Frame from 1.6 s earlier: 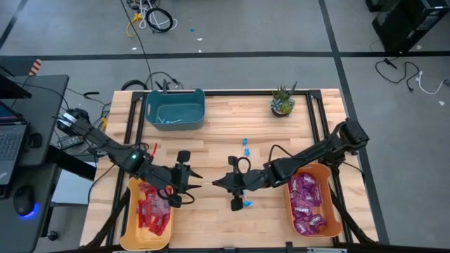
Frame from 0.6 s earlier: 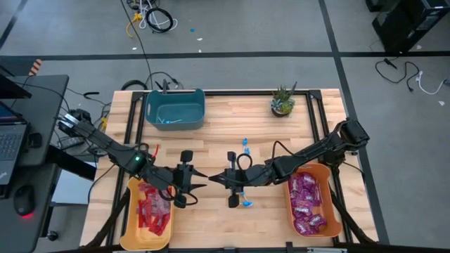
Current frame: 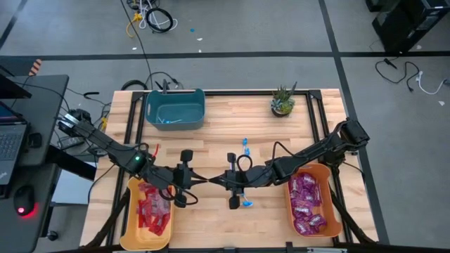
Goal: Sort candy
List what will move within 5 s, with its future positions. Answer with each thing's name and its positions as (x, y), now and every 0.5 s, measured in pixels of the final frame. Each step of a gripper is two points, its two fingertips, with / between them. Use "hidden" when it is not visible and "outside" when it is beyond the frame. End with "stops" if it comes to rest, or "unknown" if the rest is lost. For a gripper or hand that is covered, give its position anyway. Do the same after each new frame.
blue lollipop: (210, 180) (210, 173) (201, 156) (179, 127) (162, 117) hidden hidden hidden hidden hidden (197, 111)
robot's left gripper: (207, 181)/(207, 181) (207, 177)/(207, 177) (199, 157)/(199, 157) (173, 126)/(173, 126) (162, 117)/(162, 117) (168, 110)/(169, 110) (174, 108)/(174, 108) (175, 105)/(175, 105) stops
robot's right gripper: (209, 180)/(209, 180) (209, 178)/(209, 173) (220, 165)/(222, 156) (226, 161)/(229, 153) (228, 155)/(230, 147) (228, 153)/(231, 145) stops

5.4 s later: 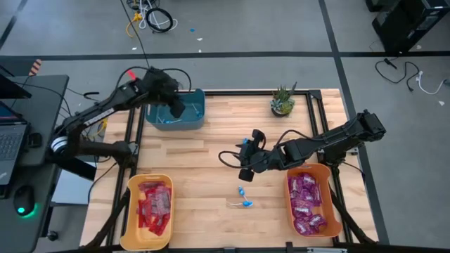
robot's left gripper: (182, 97)/(184, 99) (200, 122)/(200, 125) (202, 141)/(202, 144) (203, 152)/(204, 156) stops
robot's right gripper: (234, 154)/(236, 147) (242, 175)/(243, 167) (247, 189)/(248, 182) (247, 192)/(246, 185) (243, 196)/(243, 189) (242, 191)/(243, 184) (241, 188)/(242, 181) (244, 188)/(244, 181) stops

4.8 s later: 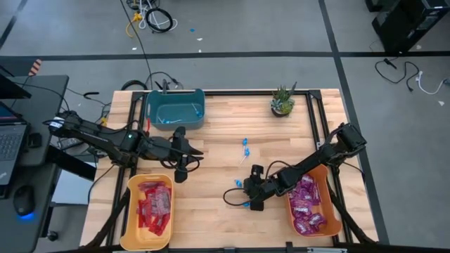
blue lollipop: (242, 186) (241, 186) (240, 184) (233, 176) (227, 170) (224, 168) (224, 168) (223, 167) stops
robot's left gripper: (203, 154)/(204, 158) (203, 154)/(204, 158) (203, 154)/(204, 158) (204, 155)/(204, 159) (213, 166)/(213, 170) (217, 163)/(217, 170) (220, 163)/(220, 170) stops
robot's right gripper: (244, 191)/(245, 184) (244, 187)/(245, 185) (245, 185)/(245, 185) (236, 178)/(236, 178) (228, 170)/(228, 170) (226, 168)/(226, 168) stops

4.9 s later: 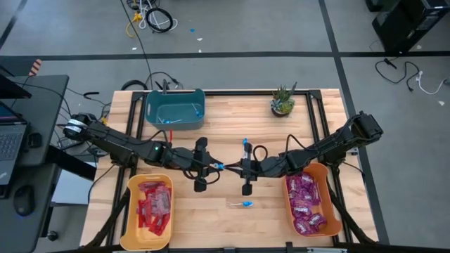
blue lollipop: (223, 167) (213, 156) (204, 144) (194, 133) (182, 114) (172, 100) (173, 99) hidden hidden hidden hidden
robot's left gripper: (223, 164)/(223, 168) (223, 163)/(223, 168) (214, 156)/(214, 160) (194, 130)/(195, 133) (175, 106)/(178, 109) (170, 97)/(172, 100) (170, 99)/(172, 102) (170, 104)/(172, 106) stops
robot's right gripper: (225, 167)/(225, 167) (225, 168)/(225, 162) (227, 166)/(228, 159) (229, 164)/(231, 156) stops

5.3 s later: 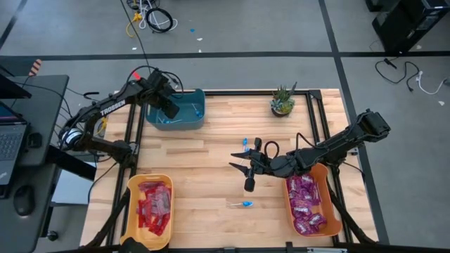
robot's left gripper: (169, 104)/(172, 107) (169, 105)/(172, 107) (169, 105)/(173, 108) (168, 105)/(173, 108) (168, 106)/(173, 109) (172, 106)/(176, 110) (189, 128)/(189, 132) (201, 144)/(201, 150) (209, 156)/(208, 164) (210, 164)/(210, 173) (211, 176)/(211, 185)
robot's right gripper: (229, 163)/(231, 156) (229, 163)/(231, 156) (229, 163)/(231, 156) (229, 163)/(231, 156) (229, 163)/(231, 156) (229, 163)/(231, 156) (229, 163)/(231, 156) (232, 174)/(233, 166) (239, 185)/(239, 178) (245, 193)/(244, 186) (249, 200)/(248, 193)

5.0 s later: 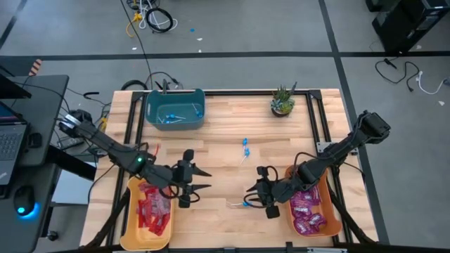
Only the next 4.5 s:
robot's left gripper: (211, 176)/(211, 185) (214, 185)/(213, 194) (216, 192)/(215, 201) (216, 198)/(216, 206) (217, 196)/(217, 205) (217, 194)/(218, 203) stops
robot's right gripper: (249, 200)/(248, 193) (250, 202)/(248, 195) (251, 205)/(249, 198) (249, 211)/(247, 204) (249, 211)/(247, 204) (247, 208)/(246, 201) stops

